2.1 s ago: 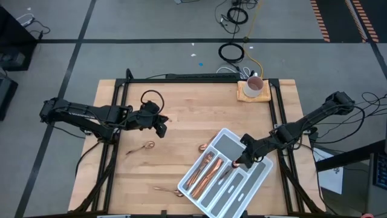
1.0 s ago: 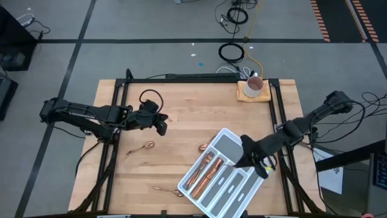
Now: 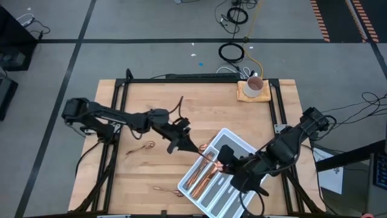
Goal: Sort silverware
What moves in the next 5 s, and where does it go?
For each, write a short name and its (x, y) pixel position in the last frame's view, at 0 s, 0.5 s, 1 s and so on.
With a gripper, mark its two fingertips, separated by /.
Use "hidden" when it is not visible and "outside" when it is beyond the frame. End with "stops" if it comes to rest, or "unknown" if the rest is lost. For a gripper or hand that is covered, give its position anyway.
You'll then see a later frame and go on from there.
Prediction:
copper spoon: (210, 160) (207, 167) (204, 173) (203, 176) (198, 175) (191, 173) (186, 171) (182, 175) (188, 167) (193, 159) (199, 151)
robot's left gripper: (198, 151)/(198, 151) (200, 153)/(199, 153) (196, 160)/(196, 160) (200, 157)/(200, 157) (192, 167)/(187, 167) (188, 173)/(184, 172) (185, 179)/(180, 178) (181, 182)/(179, 182) (181, 182)/(181, 182) (189, 172)/(189, 172) (202, 159)/(202, 159)
robot's right gripper: (225, 172)/(225, 172) (226, 177)/(226, 177) (220, 185)/(220, 185) (219, 185)/(219, 185) (215, 187)/(215, 187) (209, 180)/(209, 180) (206, 174)/(206, 174) (202, 179)/(202, 179) (197, 174)/(196, 173) (211, 158)/(209, 150) (209, 144)/(212, 139)

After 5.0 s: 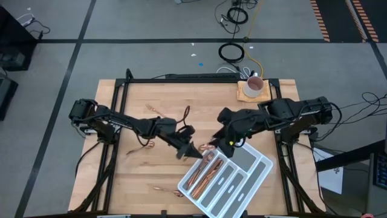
copper spoon: (199, 151) (201, 150) (201, 151) (202, 151) (208, 153) (224, 159) (231, 166) (226, 175) (222, 180) stops
robot's left gripper: (202, 159)/(202, 159) (205, 154)/(205, 154) (205, 157)/(205, 157) (206, 155)/(206, 155) (206, 155)/(206, 155) (197, 166)/(196, 169) (193, 170)/(191, 173) (190, 164)/(188, 167) (182, 147)/(182, 149) (166, 134)/(167, 138) (145, 138)/(147, 142)
robot's right gripper: (209, 144)/(212, 139) (216, 139)/(220, 132) (215, 140)/(219, 133) (214, 141)/(217, 134) (214, 139)/(214, 139) (229, 141)/(229, 141) (236, 169)/(236, 168) (228, 174)/(228, 173) (228, 175)/(228, 175) (222, 180)/(219, 171) (220, 173)/(219, 162)

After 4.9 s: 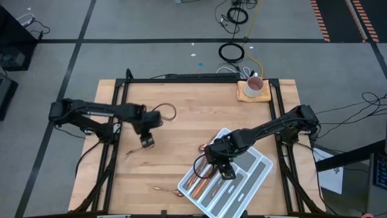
copper spoon: (141, 148) (141, 148) (141, 148) (142, 148) (162, 154) (174, 155) (176, 153) (177, 153) (192, 153) (211, 158) (219, 183)
robot's left gripper: (148, 134)/(149, 139) (141, 142)/(143, 147) (145, 145)/(147, 150) (148, 148)/(148, 148) (168, 157)/(168, 157) (177, 156)/(177, 156) (180, 153)/(180, 153) (181, 150)/(181, 150) (179, 153)/(179, 158) (177, 154)/(177, 160) (176, 153)/(176, 158)
robot's right gripper: (220, 172)/(218, 162) (216, 171)/(214, 161) (215, 171)/(214, 160) (213, 168)/(213, 159) (190, 167)/(189, 157) (179, 151)/(179, 141) (179, 149)/(179, 141) (180, 142)/(180, 142) (195, 139)/(195, 139) (222, 148)/(222, 148) (224, 175)/(224, 175)

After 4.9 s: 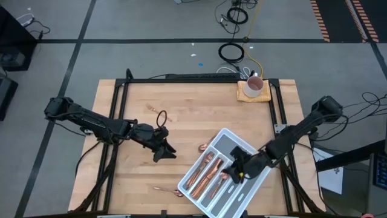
copper spoon: (170, 191) (170, 191) (170, 191) (170, 191) (170, 191) (170, 191) (170, 191) (170, 191) (172, 181) (175, 164) (187, 149)
robot's left gripper: (176, 153)/(177, 158) (175, 153)/(176, 158) (173, 156)/(173, 162) (160, 167)/(159, 174) (161, 168)/(159, 177) (169, 179)/(167, 188) (173, 186)/(171, 195) (172, 189)/(172, 190) (157, 181)/(157, 181) (177, 166)/(177, 166) (191, 150)/(191, 150)
robot's right gripper: (224, 171)/(224, 171) (229, 175)/(229, 175) (226, 177)/(228, 174) (225, 181)/(228, 173) (236, 168)/(239, 157) (237, 154)/(240, 143) (241, 155)/(244, 144) (242, 157)/(246, 147) (231, 160)/(234, 149) (200, 154)/(203, 141) (198, 150)/(200, 137)

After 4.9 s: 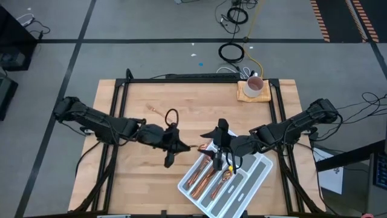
copper spoon: (186, 149) (190, 151) (190, 151) (198, 155) (213, 172) (218, 187) (217, 188) stops
copper spoon: (207, 143) (207, 143) (207, 143) (207, 143) (207, 143) (207, 143) (207, 143) (207, 143) (207, 143) (207, 143) (198, 136)
robot's left gripper: (190, 150)/(190, 150) (194, 151)/(194, 151) (195, 150)/(195, 150) (189, 154)/(188, 159) (182, 150)/(182, 159) (178, 143)/(179, 153) (179, 138)/(181, 147) (184, 131)/(184, 142) (197, 141)/(195, 149) (205, 147)/(202, 153) (196, 140)/(196, 140)
robot's right gripper: (198, 150)/(200, 138) (197, 149)/(199, 138) (196, 144)/(197, 140) (202, 140)/(202, 140) (222, 168)/(222, 168) (224, 182)/(224, 182) (225, 181)/(227, 178) (222, 183)/(226, 176) (227, 175)/(232, 166) (228, 173)/(233, 164) (226, 175)/(230, 166)

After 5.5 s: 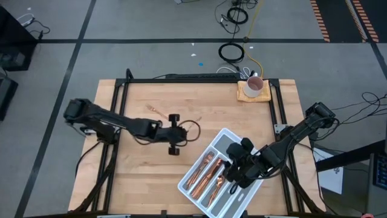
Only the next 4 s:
copper spoon: (189, 128) (187, 149) (186, 158) (189, 159) (190, 159) (192, 158) (193, 156) (193, 154) (193, 151)
robot's left gripper: (187, 134)/(187, 134) (178, 157)/(178, 157) (173, 162)/(173, 162) (177, 163)/(177, 163) (178, 163)/(178, 163) (181, 161)/(181, 161) (182, 159)/(182, 159) (183, 157)/(183, 157) (185, 147)/(184, 149)
robot's right gripper: (221, 161)/(226, 153) (213, 163)/(216, 152) (202, 157)/(202, 148) (189, 155)/(189, 147) (182, 159)/(181, 152) (181, 155)/(180, 149) (183, 154)/(182, 148) (182, 150)/(182, 150) (178, 136)/(178, 136)

